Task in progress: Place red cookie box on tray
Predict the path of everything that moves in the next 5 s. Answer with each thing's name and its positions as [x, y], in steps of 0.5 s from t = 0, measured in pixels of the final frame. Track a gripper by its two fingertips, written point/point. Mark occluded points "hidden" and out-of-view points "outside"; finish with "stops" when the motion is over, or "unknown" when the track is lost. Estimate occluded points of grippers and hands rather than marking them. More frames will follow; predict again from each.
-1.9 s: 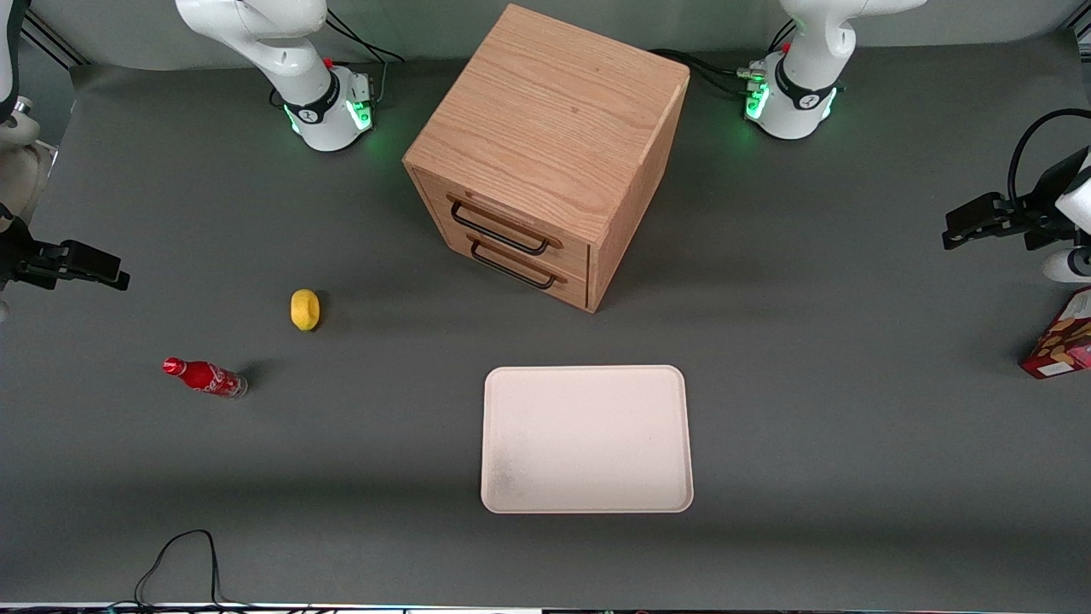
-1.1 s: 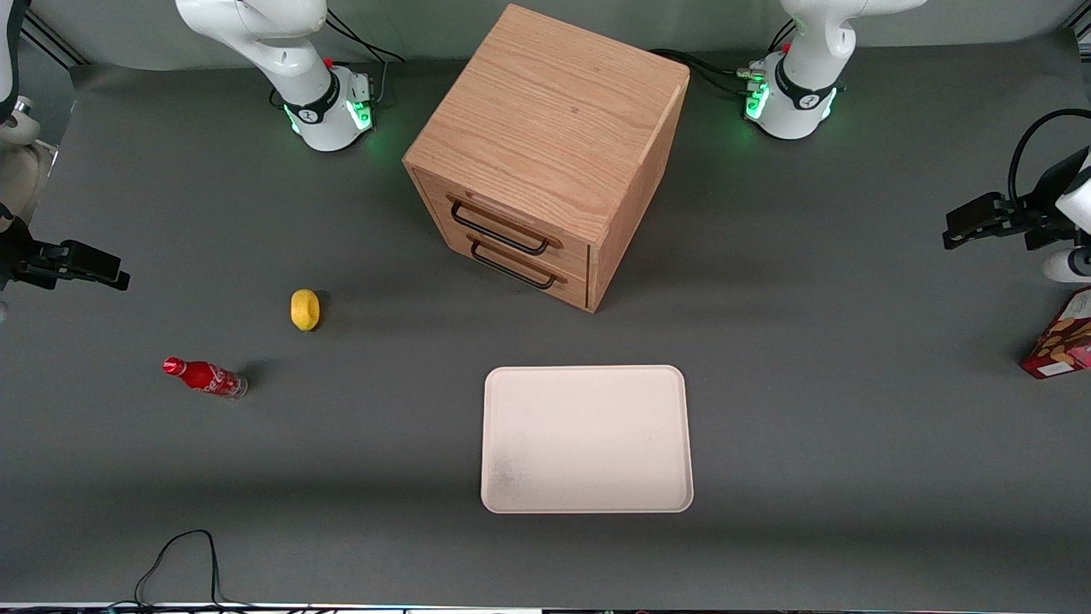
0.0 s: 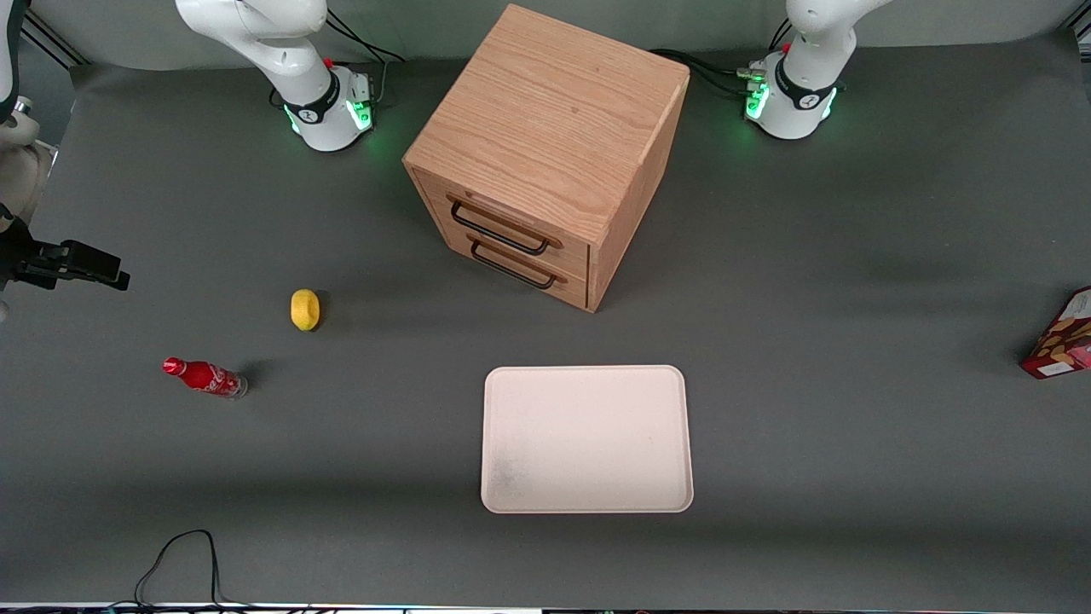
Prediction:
gripper: outside outside outside outside outside [1082, 284]/outside [1084, 302]/outside outside outside outside outside

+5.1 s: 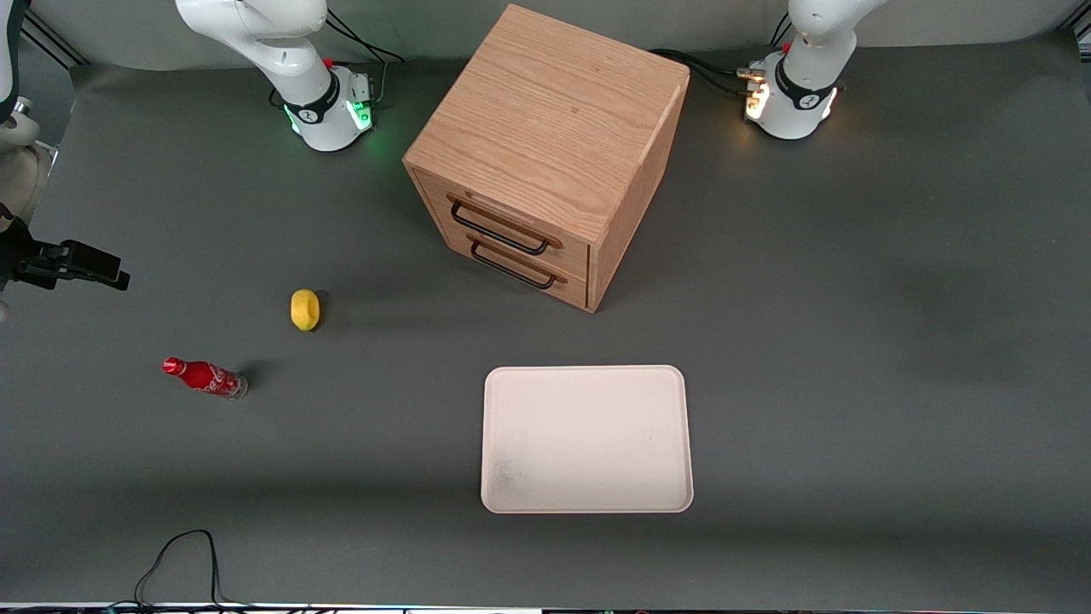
red cookie box: hidden [1038, 360] [835, 356] [697, 341] [670, 377] [667, 399] [664, 422] [663, 432] stops
gripper: outside [1040, 345]/[1043, 345] [834, 342]/[836, 341] [692, 325]/[694, 324] [668, 360]/[671, 360] [671, 409]/[673, 409] [667, 419]/[669, 419] [659, 427]/[674, 428] [646, 429]/[697, 429] [687, 378]/[753, 374] [773, 307]/[848, 297]

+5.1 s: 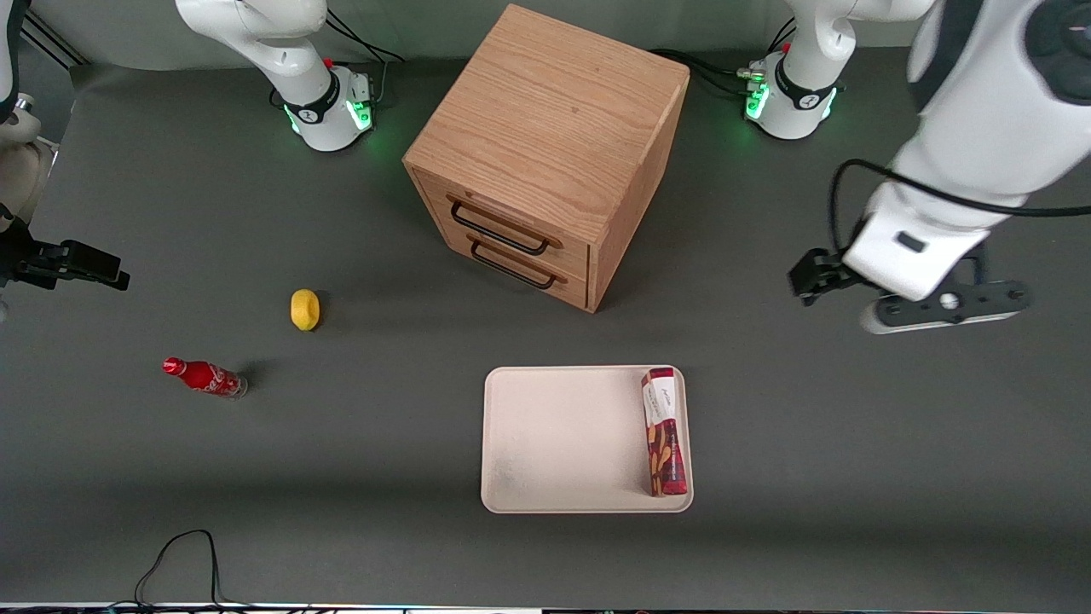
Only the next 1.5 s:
gripper: [808, 299]/[883, 289] [936, 262]/[1014, 259] [954, 276]/[1030, 273] [947, 277]/[1023, 275]

